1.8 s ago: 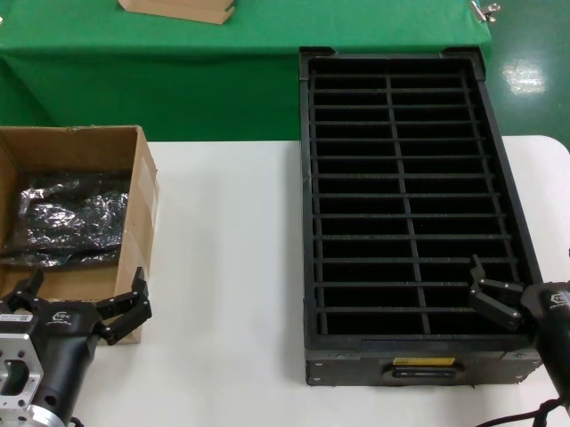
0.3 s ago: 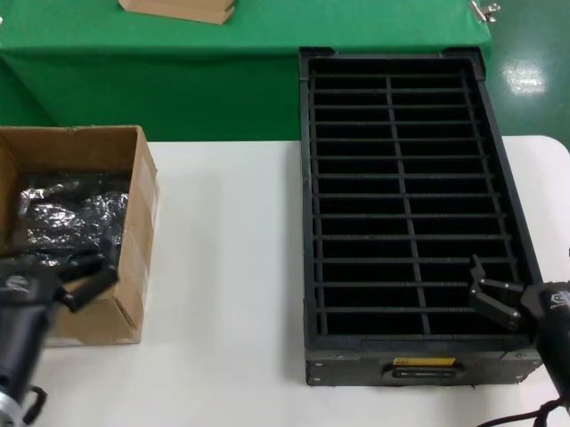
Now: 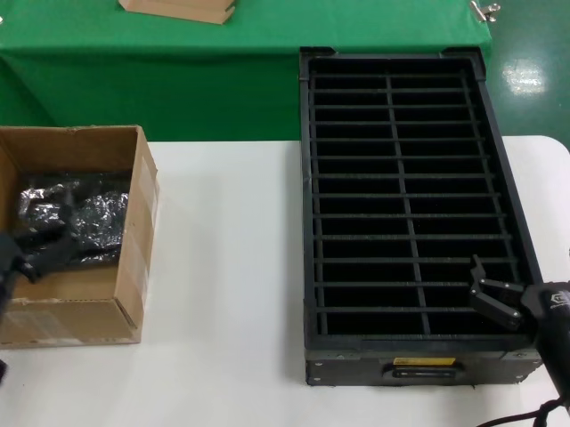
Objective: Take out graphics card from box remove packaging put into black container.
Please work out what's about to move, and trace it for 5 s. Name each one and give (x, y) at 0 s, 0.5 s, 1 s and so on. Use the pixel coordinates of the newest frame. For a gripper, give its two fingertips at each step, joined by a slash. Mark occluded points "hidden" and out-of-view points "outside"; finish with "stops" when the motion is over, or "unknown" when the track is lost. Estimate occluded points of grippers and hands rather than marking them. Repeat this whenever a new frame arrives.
robot's left gripper: outside/(66, 199) outside outside/(29, 138) (22, 94)/(81, 169) (59, 108)/(86, 189) (42, 142)/(53, 223) (51, 174)/(52, 253) (52, 194)/(51, 271) (46, 172)/(54, 248) (48, 177)/(56, 248) (53, 188)/(57, 259)

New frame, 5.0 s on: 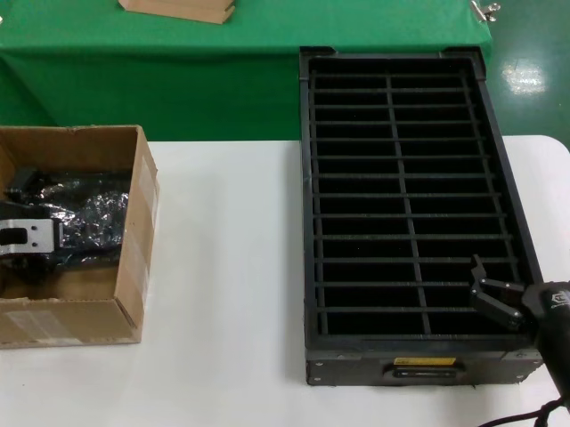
translucent antistatic bag: (71, 220) (71, 220) (71, 220) (72, 219) (73, 219) (73, 218) (75, 214) (77, 210) (77, 201) (79, 190) (78, 175)
graphics card: (78, 221) (78, 221) (78, 221) (78, 221) (78, 221) (79, 220) (80, 216) (82, 212) (81, 203) (83, 192) (82, 177)
open cardboard box: (64, 235) (64, 235) (64, 235) (64, 235) (64, 235) (64, 235) (64, 235) (64, 235) (64, 235) (69, 230) (73, 225)
robot's left gripper: (53, 188)/(57, 259) (53, 191)/(57, 267) (49, 180)/(58, 255) (50, 190)/(61, 264) (50, 188)/(66, 261) (45, 176)/(64, 246) (50, 188)/(65, 239) (55, 201)/(63, 225) (54, 210)/(58, 219) (56, 198)/(59, 204) (54, 182)/(57, 186)

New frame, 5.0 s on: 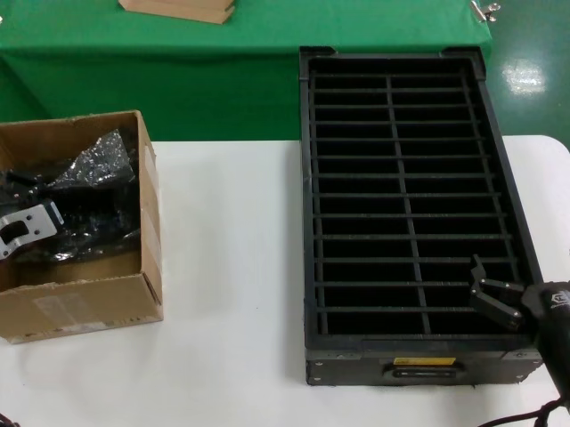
translucent antistatic bag: (78, 175) (75, 158) (71, 144) (72, 135) (81, 138) (96, 151) (110, 165) (123, 174) (132, 175) (141, 178) (141, 187)
graphics card: (82, 177) (77, 160) (74, 147) (74, 139) (82, 141) (98, 154) (115, 167) (129, 175) (139, 176) (150, 179) (153, 189)
robot's left gripper: (54, 182)/(57, 186) (51, 166)/(53, 171) (27, 156)/(30, 161) (9, 147)/(12, 152) (18, 156)/(21, 161) (27, 168)/(30, 174) (47, 179)/(50, 185) (67, 183)/(69, 189) (79, 182)/(81, 187) (86, 179)/(89, 185) (92, 187)/(94, 193)
robot's right gripper: (474, 261)/(568, 250) (474, 261)/(568, 250) (474, 261)/(568, 250) (474, 261)/(568, 250) (464, 247)/(562, 230) (401, 204)/(495, 169) (310, 173)/(391, 121) (242, 168)/(313, 107) (196, 178)/(250, 125) (167, 199)/(198, 164) (151, 216)/(159, 203)

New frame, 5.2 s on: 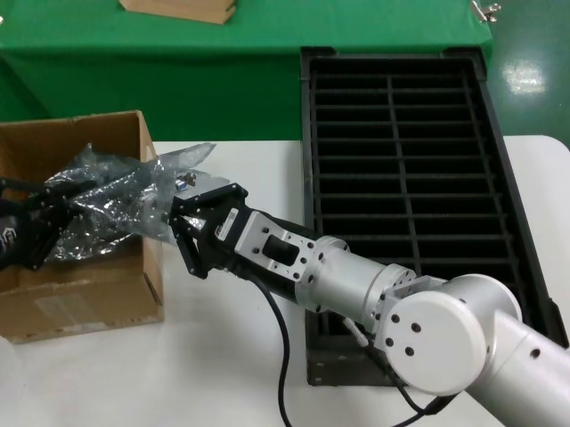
translucent antistatic bag: (139, 192) (137, 195) (137, 198) (134, 207) (136, 210) (135, 207) (136, 206) stops
graphics card: (151, 194) (150, 197) (151, 202) (150, 209) (150, 210) (150, 208) (151, 209) stops
robot's left gripper: (89, 189)/(90, 194) (85, 194)/(86, 199) (86, 190)/(88, 195) (86, 200)/(87, 206) (83, 197)/(84, 203) (81, 191)/(82, 197) (81, 193)/(82, 198) (86, 202)/(87, 207) stops
robot's right gripper: (153, 217)/(158, 208) (157, 214)/(159, 208) (146, 233)/(150, 218) (144, 247)/(154, 202) (143, 253)/(157, 195) (146, 266)/(167, 183) (145, 248)/(160, 189) (144, 231)/(152, 202) (146, 225)/(149, 212) (151, 220)/(154, 207) (153, 217)/(156, 205)

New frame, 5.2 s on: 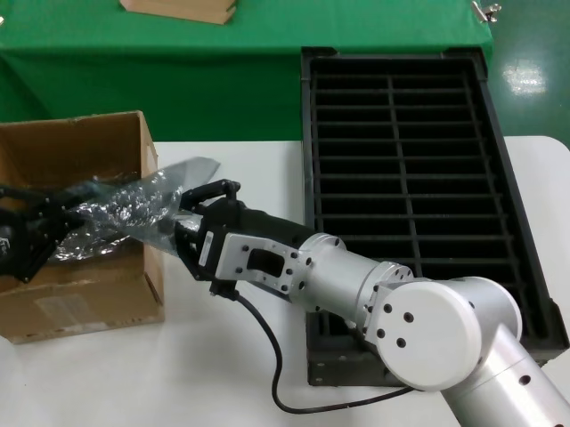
translucent antistatic bag: (140, 206) (137, 210) (137, 207) (130, 200) (118, 187) (105, 165) (90, 111) (59, 40) (11, 15) (2, 15) (4, 22)
graphics card: (155, 210) (155, 210) (156, 207) (157, 200) (163, 187) (186, 162) (220, 135) (263, 137) (328, 160) (370, 176) (379, 180)
robot's left gripper: (88, 203)/(89, 209) (88, 197)/(91, 210) (87, 196)/(89, 202) (83, 191)/(84, 196) (80, 178)/(81, 183) (66, 163)/(68, 168) (36, 108)/(39, 114) (1, 44)/(6, 50) outside outside outside
robot's right gripper: (153, 216)/(157, 204) (156, 213)/(159, 201) (161, 208)/(165, 197) (164, 202)/(168, 190) (168, 193)/(171, 182) (198, 165)/(203, 153) (238, 141)/(242, 129) (280, 132)/(283, 120) (340, 150)/(342, 138) (380, 163)/(381, 151) (389, 171)/(389, 160)

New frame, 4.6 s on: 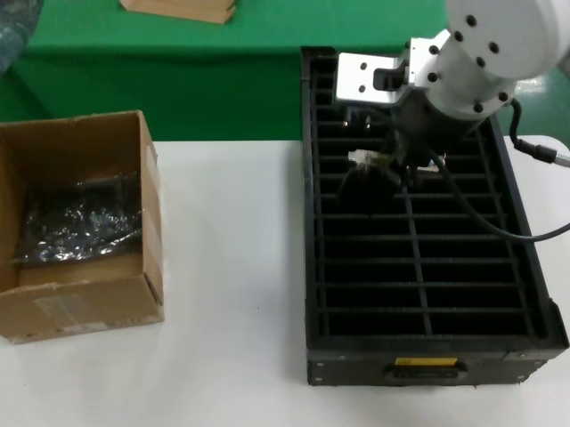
translucent antistatic bag: (2, 15) (4, 23) (5, 27) (7, 32) (10, 37) (11, 37) (12, 39) (14, 36) (50, 21) (128, 58) (176, 143)
graphics card: (377, 181) (379, 179) (378, 181) (375, 184) (375, 185) (372, 198) (370, 206) stops
robot's left gripper: outside outside outside outside outside outside outside outside outside (90, 69)/(95, 69) (158, 141)/(162, 140)
robot's right gripper: (382, 168)/(383, 156) (389, 168)/(389, 157) (380, 164)/(380, 154) (380, 171)/(380, 161) (378, 168)/(378, 158) (377, 166)/(377, 148) (383, 170)/(382, 133) (397, 116)/(402, 80) (428, 61)/(432, 47) (446, 48)/(448, 43) (471, 8)/(474, 3)

